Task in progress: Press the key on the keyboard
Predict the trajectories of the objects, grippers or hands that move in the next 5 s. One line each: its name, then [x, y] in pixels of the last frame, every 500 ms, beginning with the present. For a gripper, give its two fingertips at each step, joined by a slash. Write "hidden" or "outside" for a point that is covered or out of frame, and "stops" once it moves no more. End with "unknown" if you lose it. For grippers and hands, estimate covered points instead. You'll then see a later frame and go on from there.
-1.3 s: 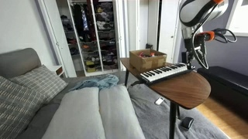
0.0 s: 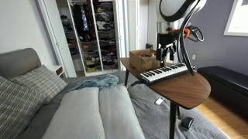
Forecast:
gripper: [171, 60]/[163, 66] [172, 60]/[163, 66] [163, 63]/[153, 67] [156, 66]/[147, 70] [155, 68]/[147, 71] [151, 72]/[148, 74] [148, 74]/[148, 74] [146, 74]/[146, 74] stops

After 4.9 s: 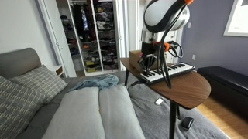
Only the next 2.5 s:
gripper: [146, 75]/[146, 75] [146, 75]/[146, 75] [146, 75]/[146, 75] [146, 73]/[146, 73] [146, 70]/[146, 70] [149, 66]/[145, 68]

